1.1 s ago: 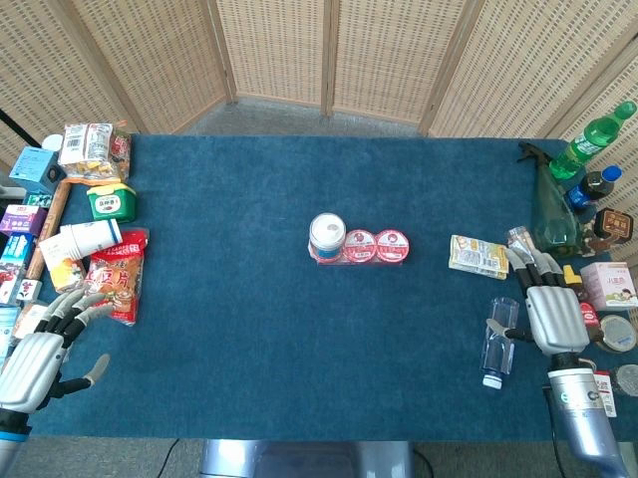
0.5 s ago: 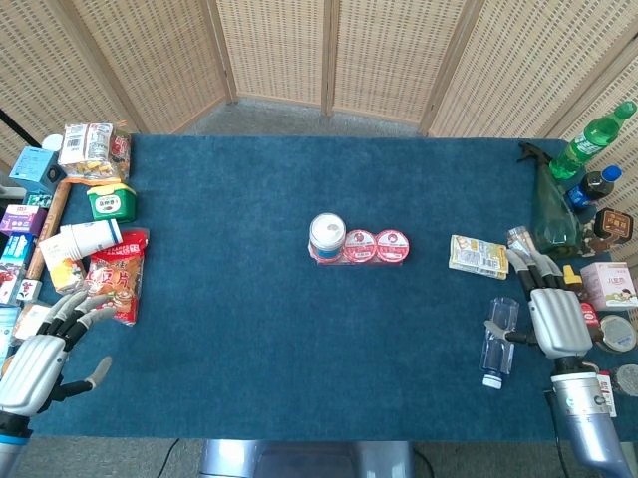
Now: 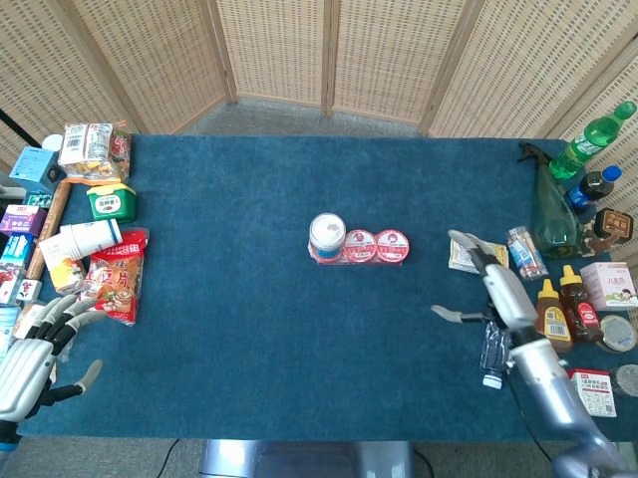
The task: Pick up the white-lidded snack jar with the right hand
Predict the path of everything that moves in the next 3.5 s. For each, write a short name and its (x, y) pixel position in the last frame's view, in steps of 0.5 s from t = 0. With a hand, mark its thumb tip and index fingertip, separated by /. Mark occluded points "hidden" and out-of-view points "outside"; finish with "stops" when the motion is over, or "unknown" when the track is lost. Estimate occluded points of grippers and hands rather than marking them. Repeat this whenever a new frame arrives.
white-lidded snack jar: (327, 237) (327, 237) (327, 237) (327, 237) (325, 237) (333, 244) (361, 226) (374, 219)
left robot hand: (99, 361)/(106, 314) (95, 360)/(101, 313) (95, 359)/(100, 312) (89, 359)/(93, 311) (81, 360)/(86, 313) (77, 361)/(81, 314) (90, 363)/(94, 316) (96, 364)/(101, 318)
right robot hand: (433, 308)/(450, 233) (375, 276)/(385, 205) (351, 259)/(358, 194) (327, 258)/(334, 196) (311, 259)/(320, 197) (317, 251)/(321, 222) (346, 234)/(349, 201) (359, 230)/(361, 190)

